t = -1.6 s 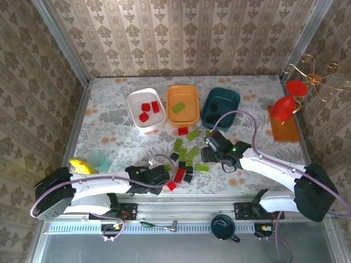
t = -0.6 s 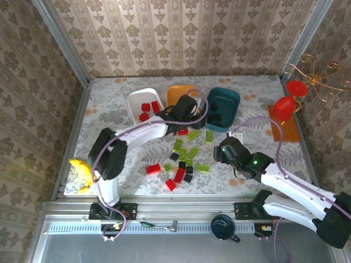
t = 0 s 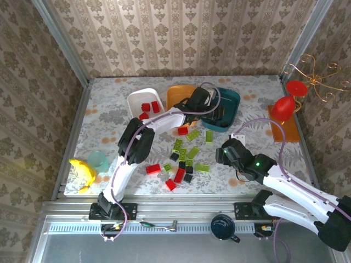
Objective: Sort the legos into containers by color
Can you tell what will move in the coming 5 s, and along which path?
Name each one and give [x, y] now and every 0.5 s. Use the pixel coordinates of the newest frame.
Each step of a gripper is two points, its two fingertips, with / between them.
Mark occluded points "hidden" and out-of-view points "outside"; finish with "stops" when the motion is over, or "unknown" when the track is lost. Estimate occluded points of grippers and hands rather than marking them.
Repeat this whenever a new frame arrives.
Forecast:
long green lego brick: [178, 145] [178, 145] [178, 145] hidden hidden hidden hidden [179, 115] stops
robot's left gripper: [210, 109]/[221, 111] [189, 110]/[205, 113] [147, 143]/[164, 145] [132, 155]/[149, 155] [133, 156]/[150, 156] [135, 156]/[151, 156] [136, 156]/[153, 156] [138, 157]/[155, 158] [146, 167]/[162, 170] [161, 179]/[175, 187] [167, 181]/[177, 188]
robot's right gripper: [220, 152]/[236, 152] [211, 155]/[226, 155] [188, 151]/[202, 150] [174, 144]/[186, 145] [174, 143]/[184, 144] [176, 142]/[181, 142] [177, 117]/[182, 117] [176, 107]/[188, 107] [182, 113]/[196, 113] [192, 130]/[206, 130] [194, 129]/[208, 129]

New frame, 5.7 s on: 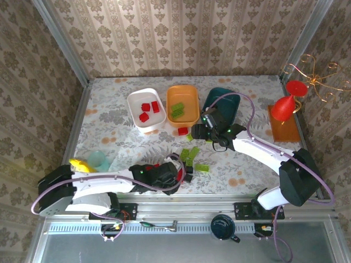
small red lego brick: hidden [162, 153] hidden [154, 115] stops
long green lego brick: [202, 168] [202, 168] [202, 168] [202, 168] [202, 168] [204, 171] [204, 176] hidden hidden hidden [207, 175]
robot's left gripper: [169, 180]/[176, 185] [151, 138]/[159, 139] [144, 112]/[151, 111] [147, 109]/[160, 108] [150, 120]/[168, 122] [140, 147]/[158, 148] [138, 153]/[155, 153] stops
robot's right gripper: [195, 131]/[210, 131] [198, 134]/[212, 135] [201, 134]/[215, 135] [201, 147]/[215, 147] [199, 158]/[210, 156] [198, 162]/[206, 161] [194, 172]/[205, 169] [198, 180]/[215, 173] [196, 180]/[212, 172] [196, 182]/[210, 172] [199, 178]/[206, 173]

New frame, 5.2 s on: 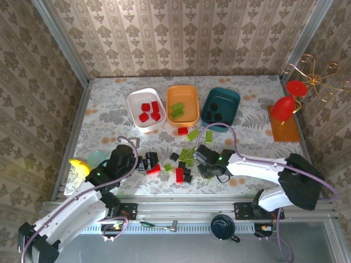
long green lego brick: [207, 175] hidden [183, 116] [189, 118] stops
small green lego brick: [168, 167] [168, 167] [168, 167] [168, 167] hidden hidden hidden hidden hidden hidden [192, 116]
robot's left gripper: [138, 155]/[155, 155] [138, 155]/[155, 155] [139, 157]/[156, 157] [149, 163]/[164, 166] [159, 163]/[172, 171] [164, 163]/[173, 171] [166, 165]/[172, 170] [168, 166]/[173, 171] [169, 153]/[174, 156] [175, 108]/[181, 109] [170, 107]/[188, 110]
robot's right gripper: [204, 170]/[209, 168] [184, 122]/[189, 121] [176, 107]/[185, 106] [175, 112]/[191, 110] [189, 130]/[204, 129] [195, 130]/[211, 130] [198, 129]/[214, 129] [200, 131]/[216, 131] [204, 133]/[221, 134] [206, 135]/[222, 136] [208, 137]/[224, 138]

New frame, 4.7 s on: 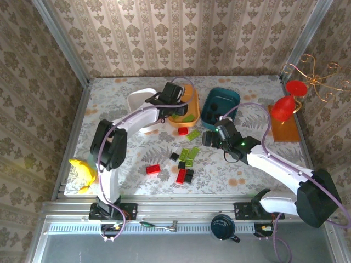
long red lego brick: [153, 169] [153, 169] hidden hidden hidden hidden hidden hidden [150, 124] stops
robot's left gripper: [177, 106]/[184, 108] [166, 111]/[184, 115] [146, 158]/[165, 159] [144, 169]/[162, 168] [149, 167]/[161, 168] [141, 131]/[153, 129] [139, 112]/[153, 110] [145, 112]/[162, 111] [150, 148]/[168, 150] [145, 156]/[163, 156] [144, 158]/[162, 158]
robot's right gripper: [207, 136]/[223, 137] [208, 137]/[224, 138] [207, 139]/[223, 140] [206, 139]/[222, 141] [207, 140]/[223, 142] [207, 141]/[223, 142] [207, 141]/[224, 142] [207, 142]/[223, 144] [202, 148]/[217, 148] [202, 139]/[215, 140] [205, 138]/[212, 138]

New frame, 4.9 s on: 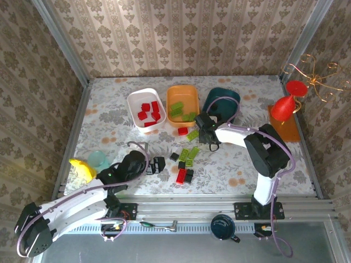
long green lego brick: hidden hidden [192, 125] hidden [176, 108] stops
robot's left gripper: [145, 159]/[162, 159] [143, 157]/[160, 157] [141, 158]/[159, 158] [142, 159]/[159, 158] [145, 162]/[161, 162] [162, 155]/[173, 157] [166, 155]/[175, 157] [159, 154]/[167, 155] [164, 151]/[174, 153] [165, 151]/[171, 152] [197, 120]/[202, 122]
robot's right gripper: [205, 138]/[213, 138] [209, 148]/[214, 148] [185, 124]/[190, 123] [177, 107]/[186, 107] [176, 117]/[191, 115] [191, 139]/[206, 138] [195, 141]/[210, 140] [197, 142]/[212, 141] [197, 142]/[212, 141] [198, 141]/[213, 140] [210, 142]/[226, 143]

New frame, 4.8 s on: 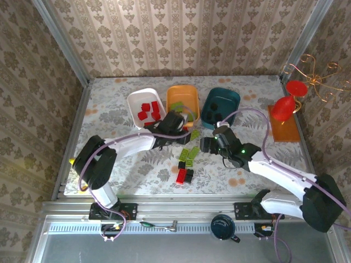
robot's left gripper: [182, 135]/[188, 137] [209, 114]/[214, 115] [204, 112]/[215, 114] [177, 132]/[194, 136] [149, 148]/[166, 150] [139, 155]/[157, 156] [138, 152]/[155, 153] [137, 152]/[155, 154] [136, 151]/[154, 153] [137, 151]/[155, 153] [142, 152]/[160, 154]
robot's right gripper: [204, 141]/[220, 142] [214, 142]/[231, 144] [214, 145]/[231, 146] [200, 154]/[216, 153] [186, 154]/[198, 153] [179, 153]/[190, 151] [174, 154]/[185, 152] [170, 155]/[182, 152] [172, 153]/[178, 152] [177, 118]/[183, 117] [178, 106]/[185, 106]

